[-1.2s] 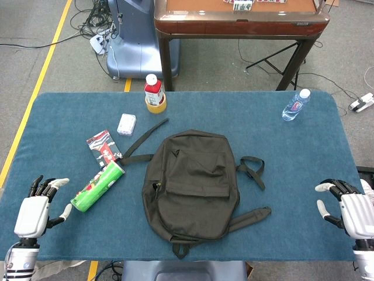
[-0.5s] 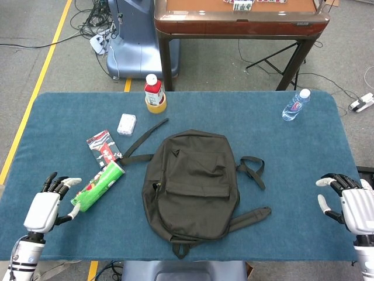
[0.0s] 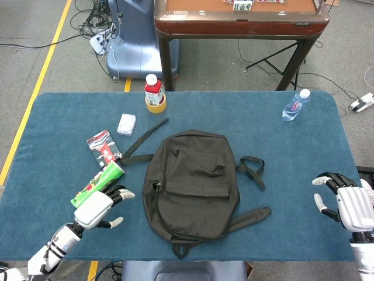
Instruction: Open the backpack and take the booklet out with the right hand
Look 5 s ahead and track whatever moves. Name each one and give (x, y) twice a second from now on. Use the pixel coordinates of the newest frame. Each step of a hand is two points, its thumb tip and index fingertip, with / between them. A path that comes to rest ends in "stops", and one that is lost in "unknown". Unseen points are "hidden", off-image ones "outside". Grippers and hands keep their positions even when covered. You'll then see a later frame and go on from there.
left robot hand: (123, 218)/(135, 196) (154, 228)/(171, 208) (167, 230)/(183, 211) (178, 226)/(192, 208) (182, 212)/(188, 203) (182, 181)/(187, 172) (180, 174)/(185, 165) (179, 173)/(183, 164) (177, 173)/(180, 164) (175, 173)/(178, 164) (173, 173)/(176, 164)
right robot hand: (316, 194)/(313, 183) (320, 196)/(316, 184) (325, 197)/(323, 186) (329, 198)/(326, 187) (321, 198)/(317, 187) (266, 218)/(258, 209) (228, 231)/(220, 225) (215, 223)/(207, 216) (212, 220)/(204, 212) (208, 221)/(199, 211) (202, 218)/(191, 207)

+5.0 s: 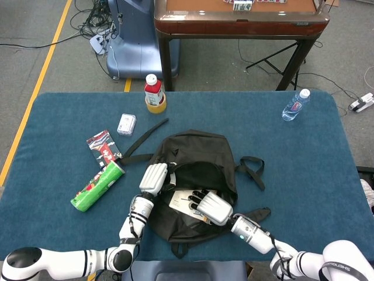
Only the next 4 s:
white booklet with orange edge: (192, 204) (189, 203) (186, 199) (185, 196) (188, 192) (219, 165) (236, 143) (217, 154) (206, 165)
left robot hand: (173, 173)/(176, 164) (171, 168)/(174, 159) (169, 166)/(171, 157) (166, 164)/(169, 156) (164, 167)/(166, 158) (164, 177)/(167, 169) (170, 193)/(174, 175) (175, 202)/(175, 169) (169, 196)/(167, 164)
right robot hand: (202, 218)/(191, 207) (198, 216)/(186, 205) (195, 211)/(183, 199) (192, 206)/(185, 195) (196, 197)/(193, 189) (231, 167)/(229, 159) (248, 145)/(246, 137) (227, 157)/(221, 141) (220, 171)/(209, 143)

